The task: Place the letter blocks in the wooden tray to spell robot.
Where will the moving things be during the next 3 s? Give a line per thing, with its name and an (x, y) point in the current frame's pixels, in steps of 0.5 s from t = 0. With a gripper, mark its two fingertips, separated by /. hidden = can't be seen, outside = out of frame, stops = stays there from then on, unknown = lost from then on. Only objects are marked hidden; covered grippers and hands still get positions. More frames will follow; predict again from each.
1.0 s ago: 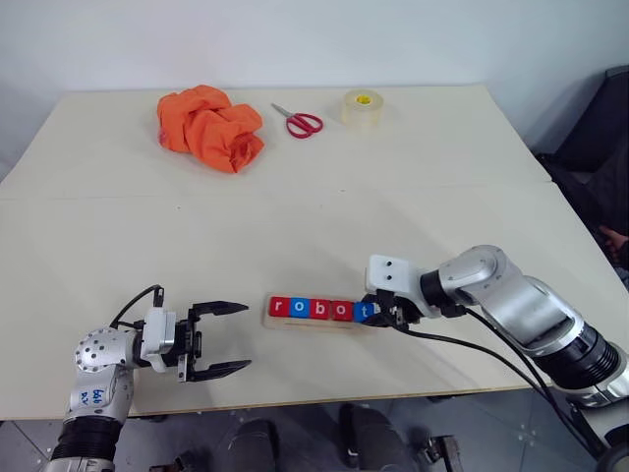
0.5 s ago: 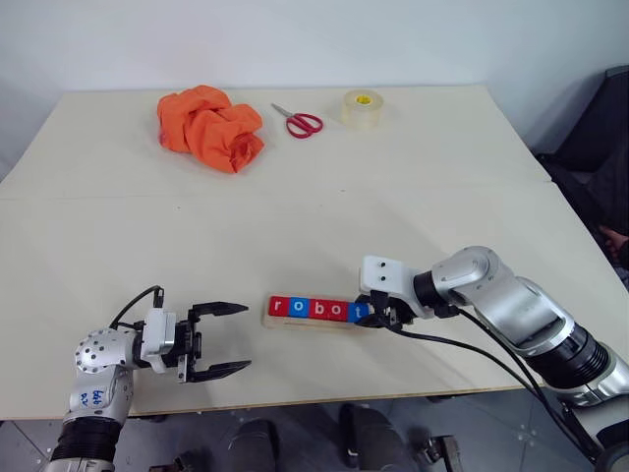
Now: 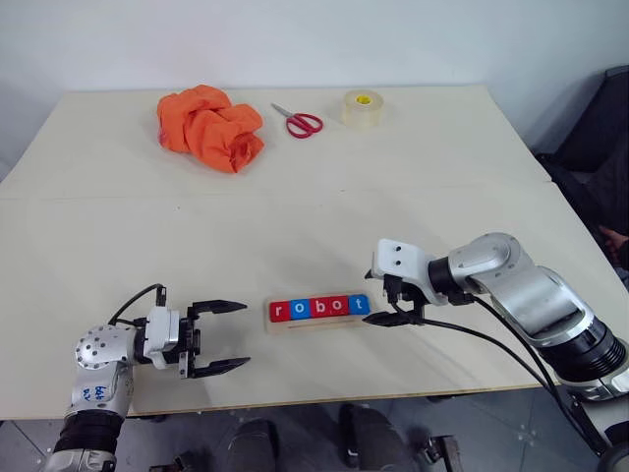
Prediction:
left gripper: (248, 307)/(251, 358) (247, 309)/(250, 360) (247, 309)/(250, 360) (247, 309)/(251, 360) (249, 309)/(252, 361) (243, 300)/(249, 350) (234, 289)/(244, 336)
right gripper: (365, 278)/(362, 320) (371, 306)/(371, 312) (369, 304)/(369, 309) (366, 303)/(366, 307) (356, 278)/(356, 281) (356, 273)/(356, 276) (369, 265)/(368, 276)

